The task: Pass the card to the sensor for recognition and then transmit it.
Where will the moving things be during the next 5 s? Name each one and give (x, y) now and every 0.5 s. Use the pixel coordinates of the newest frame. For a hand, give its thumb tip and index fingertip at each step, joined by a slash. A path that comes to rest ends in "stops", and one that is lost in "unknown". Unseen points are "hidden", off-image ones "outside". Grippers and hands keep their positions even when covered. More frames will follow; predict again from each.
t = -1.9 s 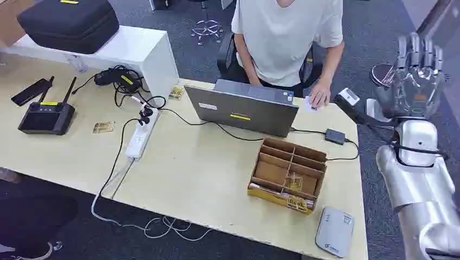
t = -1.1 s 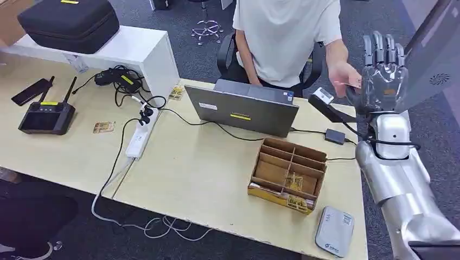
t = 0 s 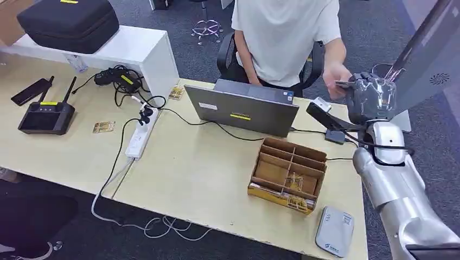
white card: (346, 84) (346, 85) (376, 125) (425, 191) (396, 219) (359, 220) (347, 221) (343, 222) (353, 199) (358, 139) (338, 127)
robot hand: (351, 86)/(355, 77) (349, 90)/(353, 82) (377, 130)/(388, 123) (427, 197)/(442, 195) (399, 226)/(414, 224) (362, 225)/(373, 223) (350, 226)/(357, 221) (345, 228)/(352, 222) (355, 204)/(364, 198) (360, 147)/(374, 139) (347, 147)/(370, 127)
human hand on the left: (262, 85)/(259, 91) (262, 85)/(259, 91) (262, 85)/(259, 91) (262, 85)/(259, 91) (261, 84)/(260, 90) (267, 77)/(269, 86) (267, 77)/(267, 85) (260, 80)/(261, 88) stops
human hand on the right: (346, 80)/(341, 88) (348, 81)/(341, 91) (310, 130)/(312, 138) (302, 123)/(307, 132) (268, 82)/(269, 87) (264, 75)/(264, 80) (264, 78)/(265, 84) (300, 80)/(291, 84) (342, 110)/(327, 113) (353, 129)/(340, 138) (331, 119)/(325, 128)

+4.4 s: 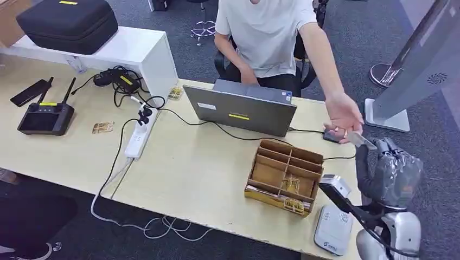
white card: (362, 141) (342, 130) (322, 118) (306, 108) stops
robot hand: (362, 147)/(374, 141) (350, 147)/(370, 130) (337, 148)/(366, 118) (328, 163)/(366, 123) (327, 222)/(367, 185) (302, 234)/(323, 195) (291, 231)/(308, 193) (287, 229)/(301, 194) (283, 226)/(295, 194) (281, 223)/(289, 197) (285, 217)/(286, 209)
human hand on the left: (257, 81)/(258, 88) (258, 81)/(258, 88) (258, 80)/(259, 87) (258, 80)/(258, 87) (257, 80)/(256, 87) (259, 79)/(258, 86) (258, 77)/(255, 83) (257, 78)/(255, 84) (256, 78)/(254, 85) (255, 79)/(253, 85) (251, 79)/(247, 85)
human hand on the right: (357, 131)/(344, 140) (336, 121)/(328, 130) (314, 111)/(313, 120) (297, 103)/(300, 110) (299, 99)/(301, 105) (300, 95)/(304, 103) (300, 97)/(306, 102) (300, 97)/(306, 102) (300, 97)/(306, 101) (300, 95)/(305, 100) (297, 85)/(299, 93)

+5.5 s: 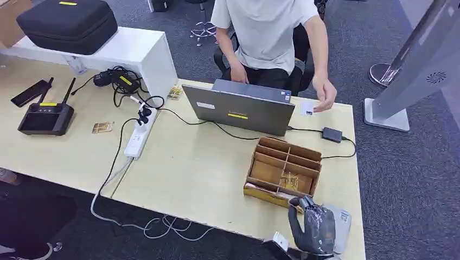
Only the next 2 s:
gold patterned card: (298, 208) (333, 132) (364, 84) (357, 94) (326, 116)
robot hand: (293, 208)/(293, 200) (327, 132)/(330, 125) (355, 90)/(364, 71) (393, 110)/(413, 77) (433, 133)/(456, 104)
human hand on the right: (321, 99)/(314, 110) (337, 88)/(329, 105) (357, 79)/(353, 93) (351, 86)/(355, 92) (318, 100)/(323, 112)

